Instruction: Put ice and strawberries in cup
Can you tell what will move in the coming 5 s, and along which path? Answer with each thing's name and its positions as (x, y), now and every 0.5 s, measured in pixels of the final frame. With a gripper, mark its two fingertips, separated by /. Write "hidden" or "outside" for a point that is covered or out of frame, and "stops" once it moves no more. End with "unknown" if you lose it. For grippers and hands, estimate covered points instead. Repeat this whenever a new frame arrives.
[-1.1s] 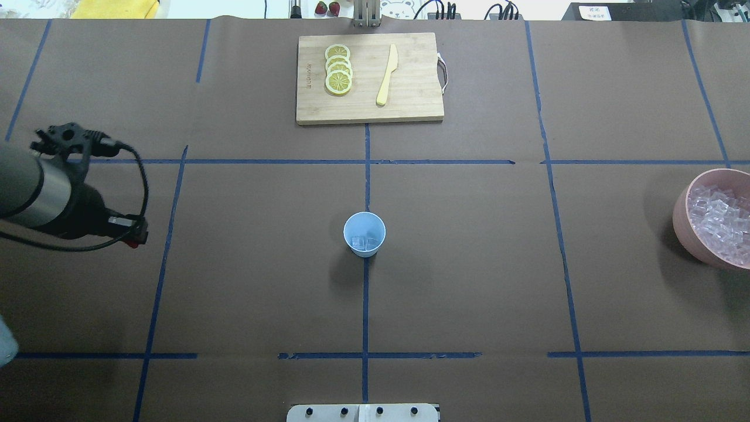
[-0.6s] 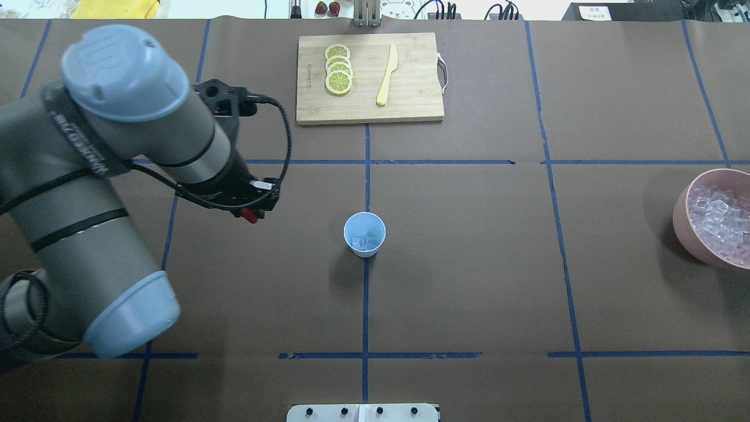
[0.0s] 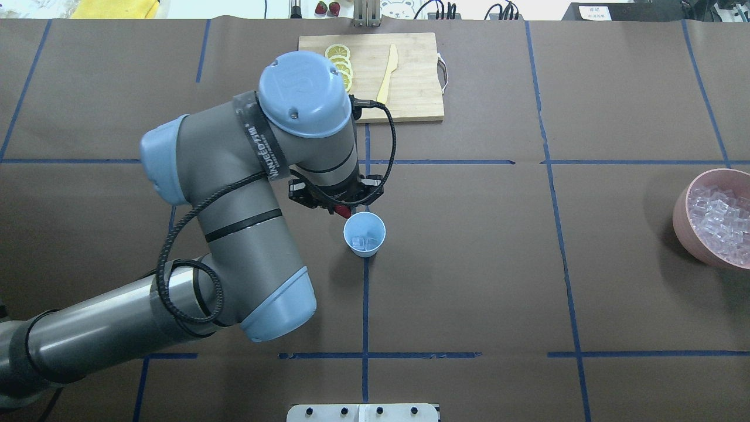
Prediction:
red strawberry: (342, 209) (362, 226) (361, 235) stops
robot's left gripper: (334, 210)/(353, 210) (354, 228)/(372, 227) (353, 228)/(378, 227) (340, 226)/(390, 225) (291, 214)/(341, 220) (150, 167)/(197, 184) outside/(16, 150) outside outside outside outside

